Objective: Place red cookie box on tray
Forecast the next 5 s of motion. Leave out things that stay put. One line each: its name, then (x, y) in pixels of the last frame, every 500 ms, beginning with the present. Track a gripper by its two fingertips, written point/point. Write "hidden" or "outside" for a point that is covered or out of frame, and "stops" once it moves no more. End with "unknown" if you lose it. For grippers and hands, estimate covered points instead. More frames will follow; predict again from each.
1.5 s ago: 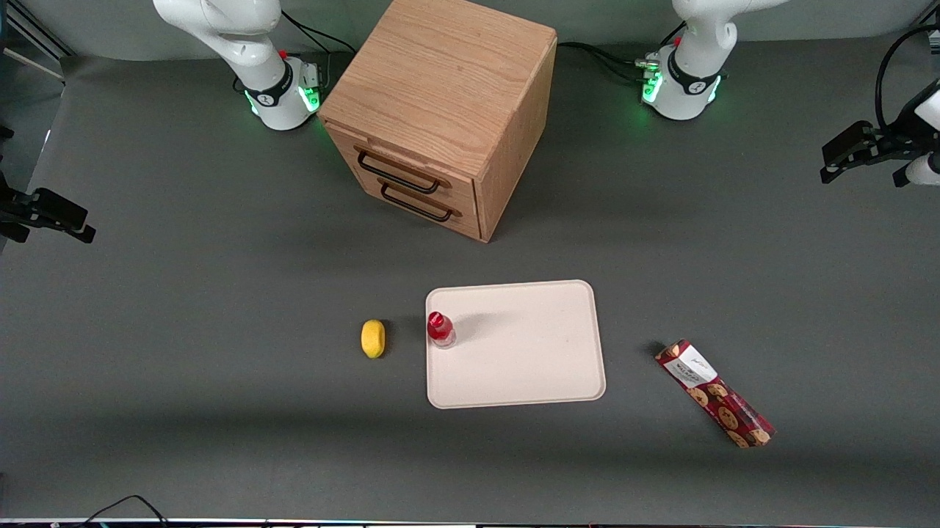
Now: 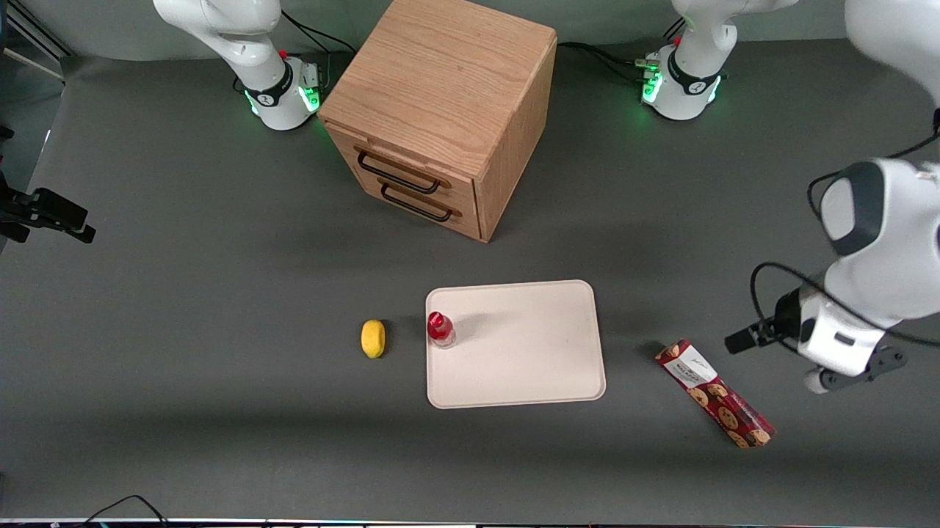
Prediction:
red cookie box: (715, 393) (715, 393) (715, 393) (714, 395) (718, 393) (716, 378) (647, 349) (592, 345) (578, 340) stops
gripper: (730, 350)/(774, 334) (718, 396)/(752, 374) (708, 408)/(738, 385) (702, 404)/(718, 392) (712, 403)/(718, 399) (729, 381)/(733, 379) (642, 353)/(646, 352) (573, 348)/(577, 348) (575, 346)/(579, 346) (571, 348)/(584, 347) (596, 362)/(644, 358)

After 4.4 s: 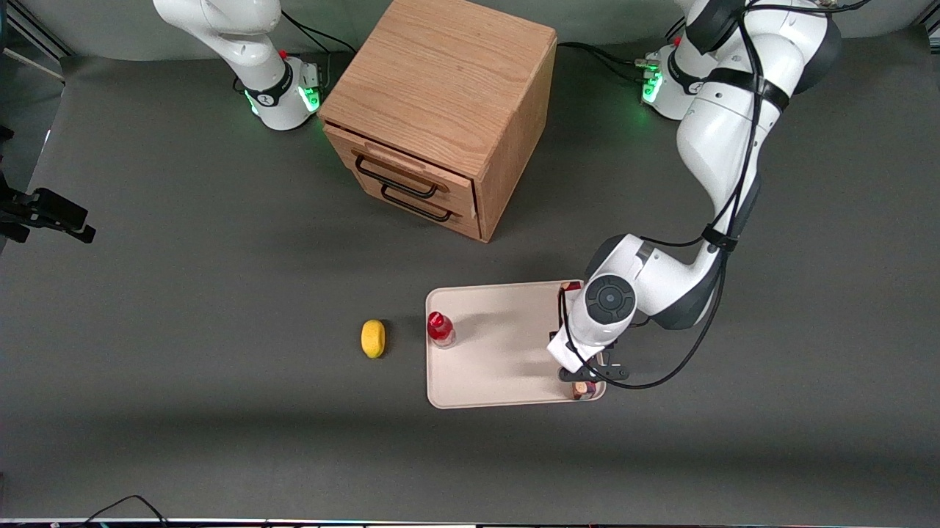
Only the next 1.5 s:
gripper: (573, 346)/(580, 346) (583, 363)/(625, 360) (725, 336)/(785, 335) (810, 254)/(877, 253)

